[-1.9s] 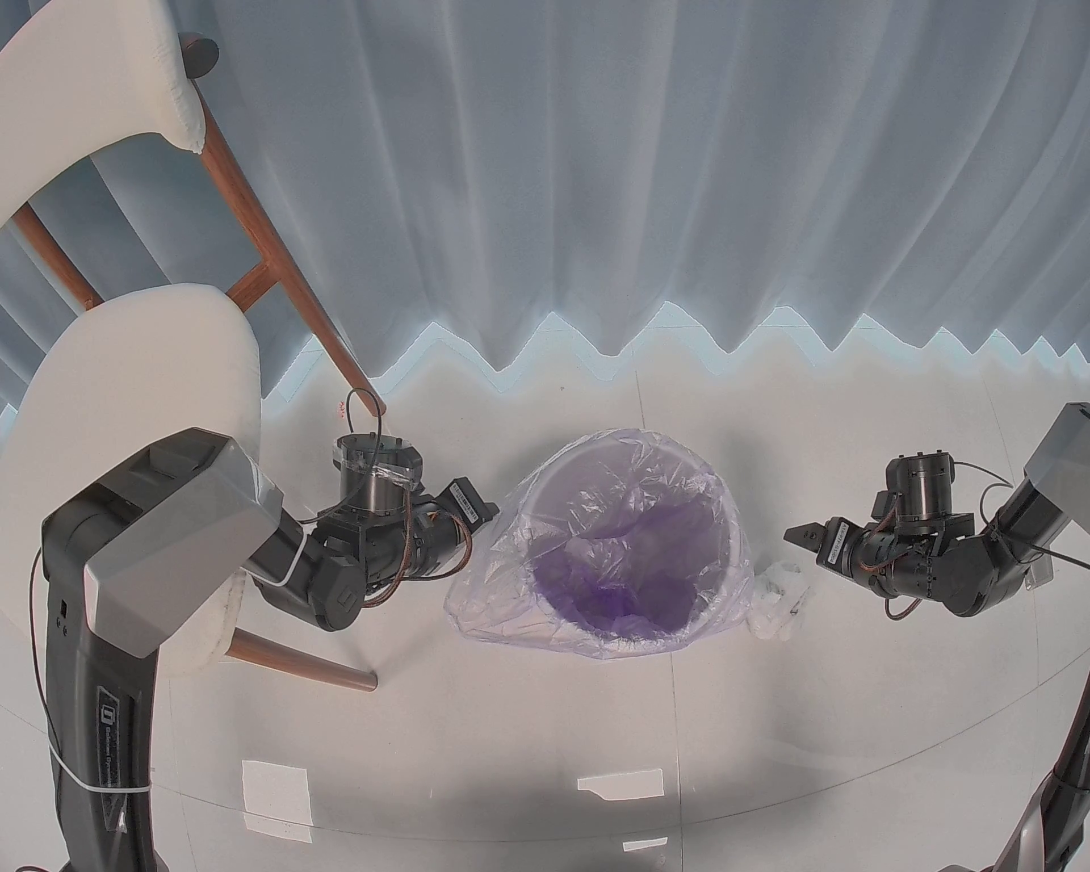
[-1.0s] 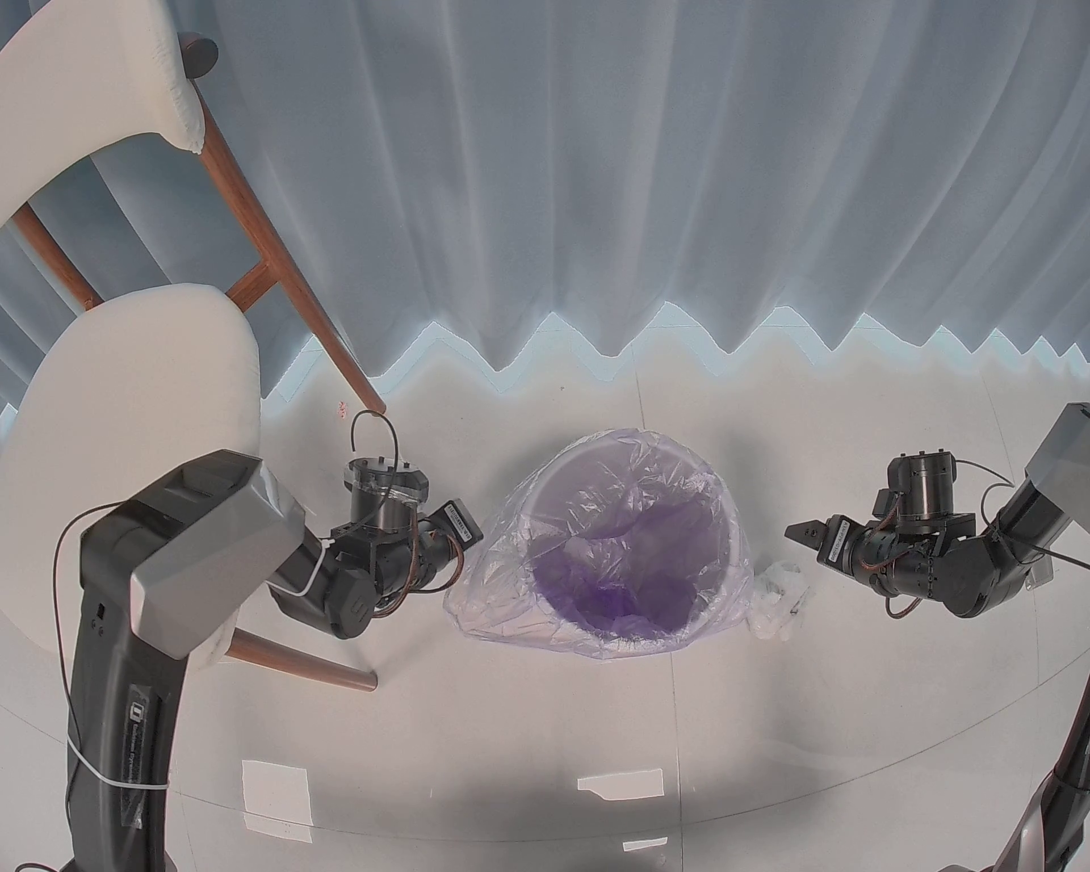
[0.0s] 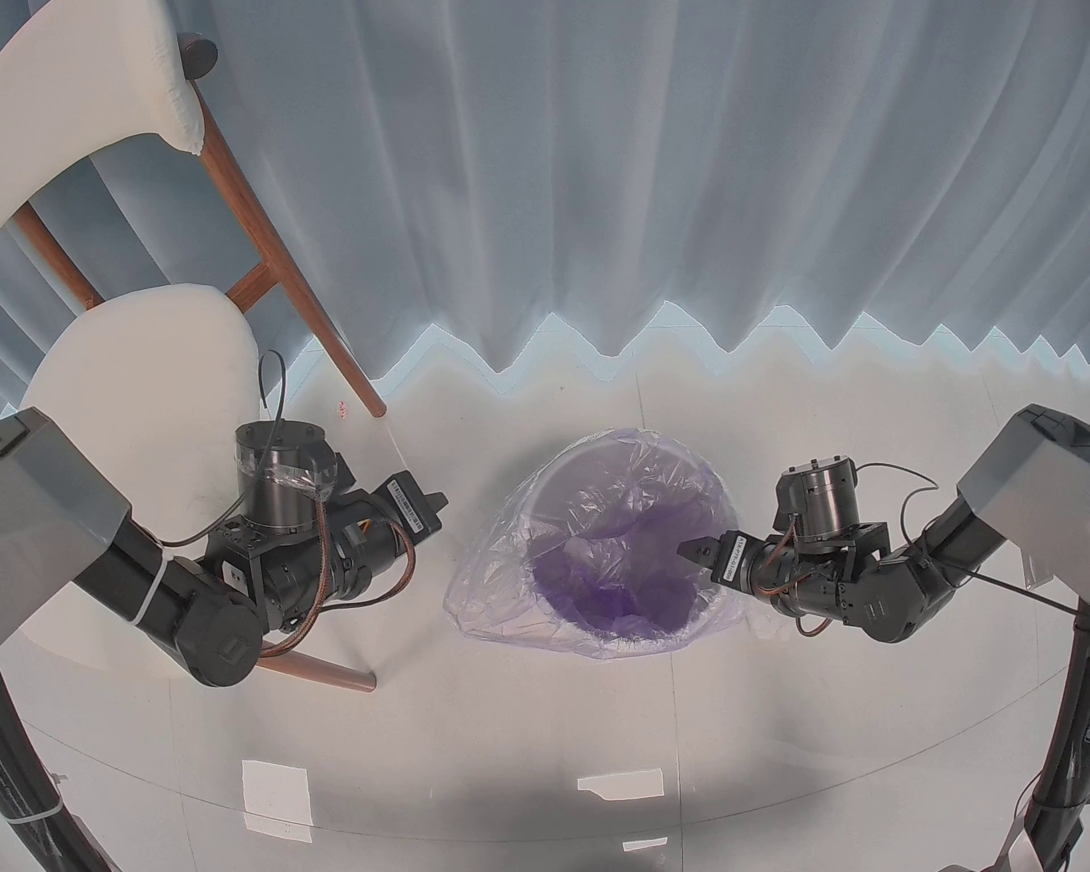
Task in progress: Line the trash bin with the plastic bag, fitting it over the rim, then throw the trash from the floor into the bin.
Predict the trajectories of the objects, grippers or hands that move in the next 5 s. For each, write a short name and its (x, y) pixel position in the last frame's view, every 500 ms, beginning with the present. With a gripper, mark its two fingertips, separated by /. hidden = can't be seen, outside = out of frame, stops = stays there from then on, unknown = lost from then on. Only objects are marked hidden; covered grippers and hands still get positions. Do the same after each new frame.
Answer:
round trash bin: (627, 543) (629, 553) (647, 566) (659, 570) (661, 568) (661, 563) (661, 560) (661, 560) (664, 567) (668, 562) (678, 547)
purple plastic bag: (610, 550) (611, 560) (627, 575) (637, 578) (637, 575) (637, 569) (637, 567) (637, 567) (637, 576) (637, 571) (649, 554)
robot's left gripper: (441, 504)/(444, 502) (442, 499)/(445, 497) (436, 506)/(438, 503) (443, 546)/(476, 491) (490, 561)/(531, 500) (515, 533)/(517, 531) (496, 539)/(498, 536) (481, 545)/(494, 460) (521, 514)/(517, 464) (516, 493)/(516, 488) (506, 503)/(506, 498)
robot's right gripper: (684, 553)/(751, 578) (707, 565)/(716, 568) (739, 583)/(747, 585) (758, 584)/(766, 587) (762, 578)/(769, 580) (763, 572)/(771, 575) (764, 568)/(771, 571) (764, 568)/(771, 571) (766, 577)/(774, 580) (768, 577)/(776, 581) (773, 564)/(780, 569)

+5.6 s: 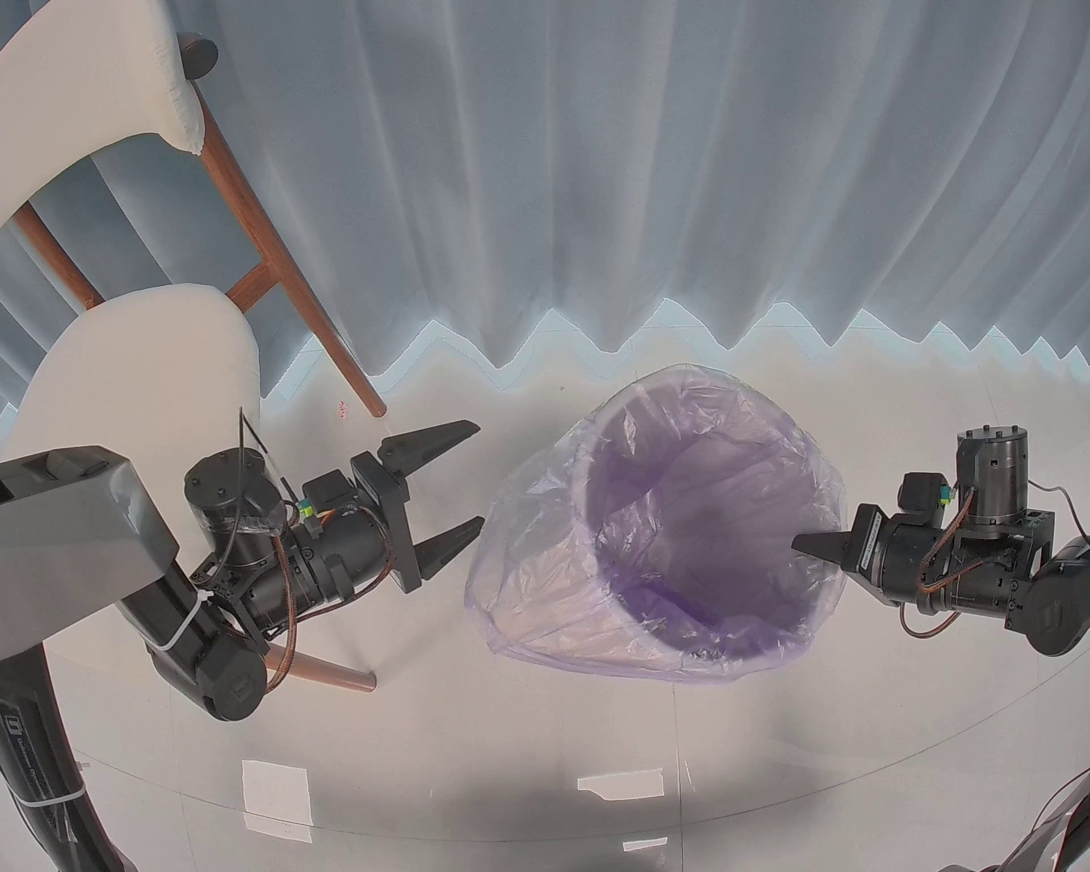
round trash bin: (690, 528) (697, 531) (678, 582) (664, 605) (650, 627) (637, 627) (640, 594) (630, 569) (618, 546) (607, 523) (607, 517)
purple plastic bag: (664, 533) (676, 538) (664, 588) (650, 610) (636, 633) (625, 633) (632, 602) (624, 579) (613, 557) (603, 535) (603, 527)
robot's left gripper: (482, 521)/(473, 432) (468, 532)/(497, 477) (460, 557)/(536, 566) (488, 599)/(583, 630) (520, 609)/(531, 612) (521, 613)/(533, 616) (515, 595)/(526, 593) (491, 563)/(502, 559) (488, 556)/(499, 552) (485, 549)/(496, 545) (488, 544)/(499, 539)
robot's right gripper: (798, 547)/(805, 551) (796, 550)/(803, 554) (777, 560)/(787, 559) (745, 584)/(755, 581) (748, 597)/(758, 593) (725, 588)/(800, 571) (794, 546)/(847, 580) (805, 554)/(852, 600) (762, 565)/(813, 606) (738, 558)/(792, 599) (750, 583)/(756, 587)

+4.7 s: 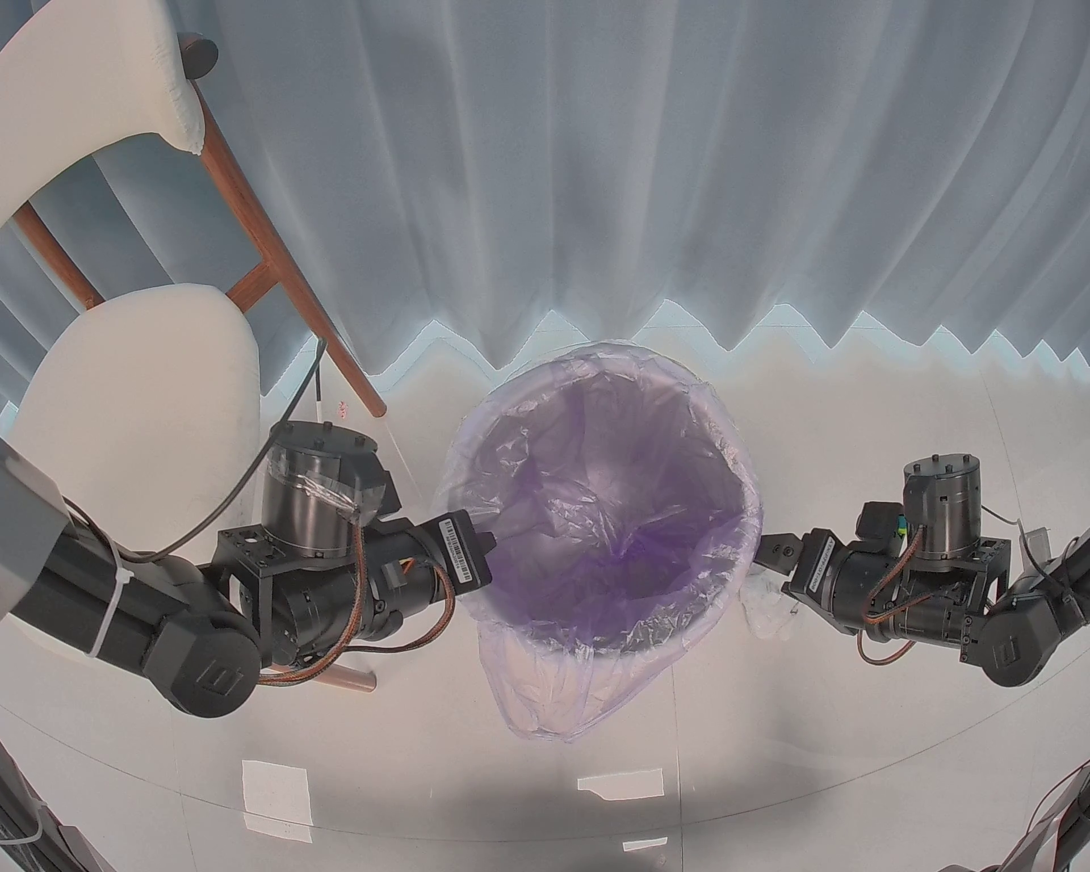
round trash bin: (603, 514) (610, 518) (615, 519) (613, 552) (610, 579) (593, 589) (584, 592) stops
purple plastic bag: (599, 526) (606, 527) (610, 529) (608, 560) (605, 586) (587, 596) (578, 599) stops
robot's left gripper: (485, 548)/(496, 544) (488, 542)/(499, 538) (487, 542)/(498, 537) (486, 562)/(497, 558) (508, 577)/(518, 575) (497, 592)/(514, 589) (464, 591)/(549, 578) (425, 556)/(523, 556) (319, 527)/(414, 522) (281, 565)/(369, 573) (279, 586)/(361, 606)
robot's right gripper: (731, 553)/(784, 593) (749, 587)/(753, 589) (752, 591)/(757, 593) (784, 580)/(839, 610) (853, 556)/(905, 586) (858, 552)/(909, 583) (857, 555)/(908, 586) (847, 568)/(901, 595) (848, 583)/(906, 597) (814, 648)/(874, 648) (759, 615)/(820, 616)

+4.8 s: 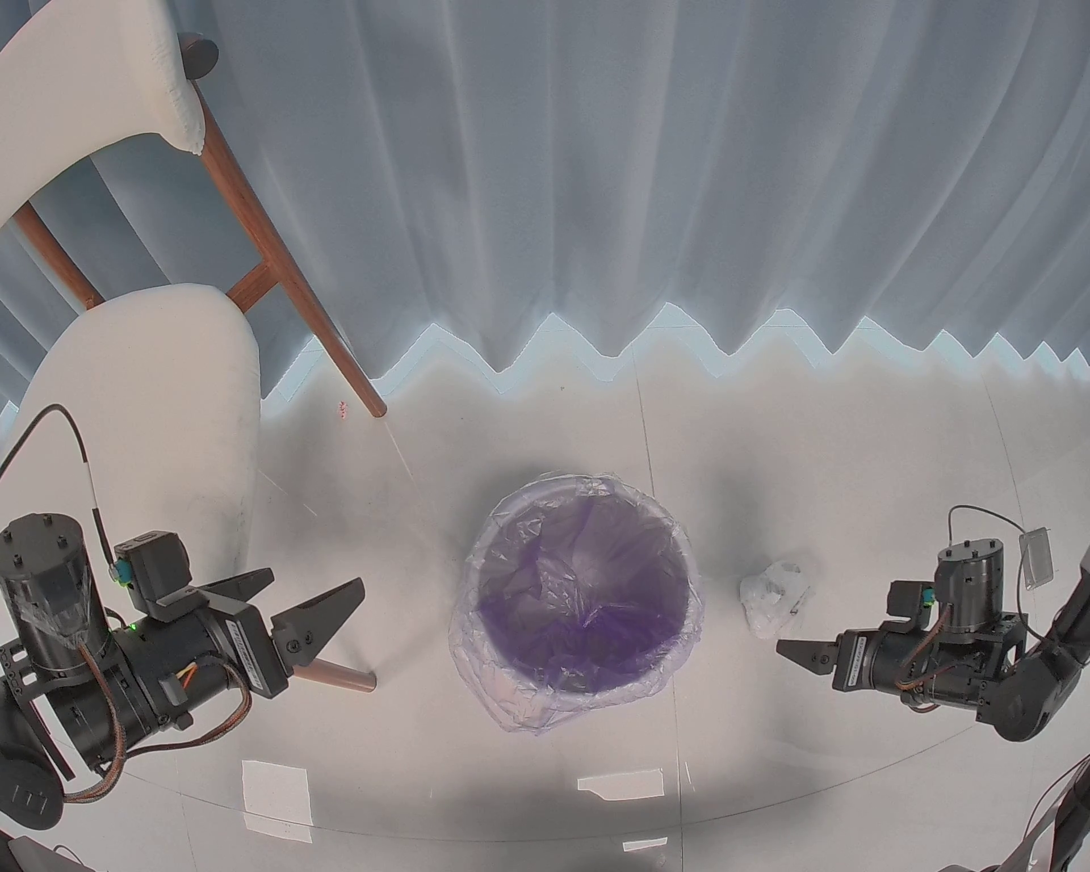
round trash bin: (582, 593) (582, 593) (576, 594) (565, 598) (560, 601) (560, 597) (560, 588) (559, 509) (559, 487) stops
purple plastic bag: (577, 599) (577, 599) (572, 601) (561, 604) (555, 606) (555, 602) (555, 593) (554, 518) (554, 496) stops
robot's left gripper: (274, 576)/(360, 590) (275, 589)/(354, 612) (228, 561)/(305, 568) (211, 557)/(287, 563) (215, 545)/(292, 552) (275, 518)/(361, 535) (312, 561)/(392, 565) (309, 573)/(389, 578) (296, 596)/(373, 602) (294, 620)/(370, 632) (287, 624)/(361, 637)
robot's right gripper: (783, 650)/(844, 647) (733, 568)/(792, 582) (688, 554)/(745, 572) (653, 579)/(711, 594) (672, 577)/(730, 595) (711, 644)/(777, 658) (692, 682)/(763, 691) (636, 683)/(712, 689) (573, 652)/(649, 662) (521, 627)/(596, 640) (502, 605)/(575, 620)

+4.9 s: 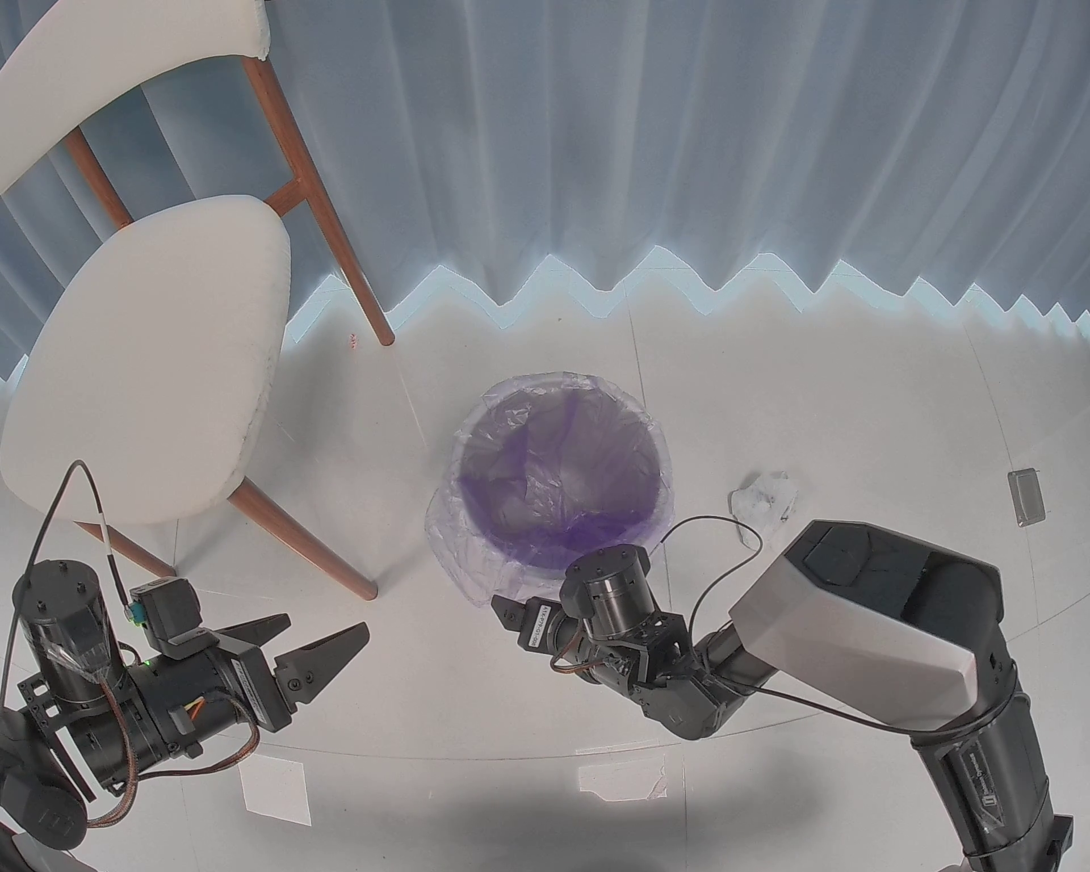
robot's left gripper: (290, 620)/(364, 633) (276, 631)/(348, 645) (272, 628)/(344, 641) (272, 627)/(345, 641) (270, 627)/(342, 640) (253, 617)/(323, 626) (245, 629)/(315, 643) (291, 616)/(366, 635) (300, 621)/(375, 633) (234, 587)/(298, 582) (218, 571)/(280, 564)
robot's right gripper: (501, 603)/(574, 619) (513, 615)/(585, 630) (533, 618)/(608, 635) (535, 605)/(613, 623) (522, 592)/(598, 607) (540, 611)/(614, 622) (562, 612)/(637, 628) (637, 606)/(722, 632) (639, 522)/(720, 561) (624, 506)/(697, 538) (626, 517)/(652, 529)

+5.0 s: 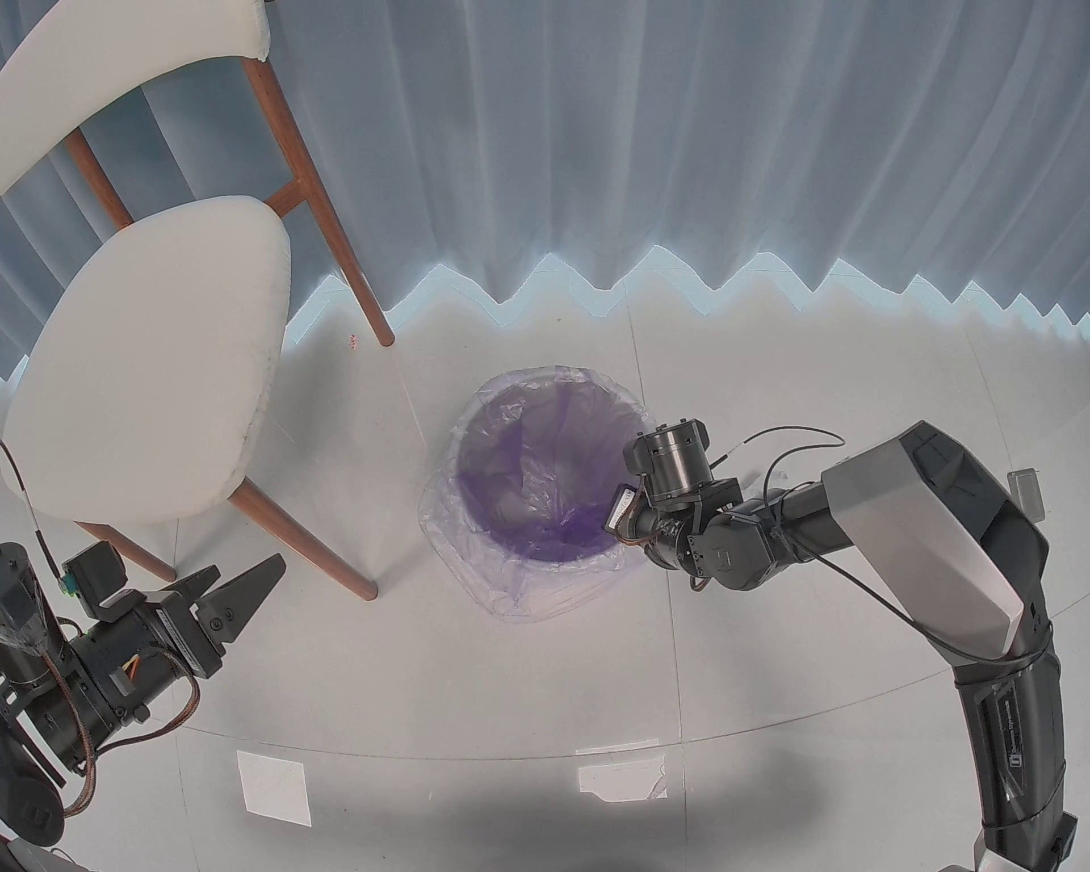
round trash bin: (552, 475) (587, 511) (635, 571) (656, 607) (657, 638) (659, 642) (664, 644) (668, 644) (671, 644) (698, 610) (739, 565)
purple plastic bag: (545, 492) (579, 522) (627, 578) (644, 614) (641, 646) (643, 649) (649, 651) (651, 651) (654, 651) (683, 620) (731, 577)
robot's left gripper: (218, 571)/(280, 564) (223, 570)/(284, 564) (264, 581)/(320, 578) (341, 629)/(387, 623) (391, 630)/(437, 612) (462, 563)/(481, 508) (504, 572)/(514, 548) (498, 557)/(499, 554) (494, 562)/(495, 558) (456, 609)/(484, 552) (432, 590)/(483, 558)
robot's right gripper: (626, 517)/(652, 529) (673, 532)/(682, 535) (748, 579)/(757, 580) (752, 595)/(760, 595) (754, 617)/(761, 616) (762, 615)/(769, 614) (764, 616)/(771, 616) (767, 615)/(774, 614) (769, 609)/(776, 608) (796, 582)/(802, 583) (834, 552)/(841, 555)

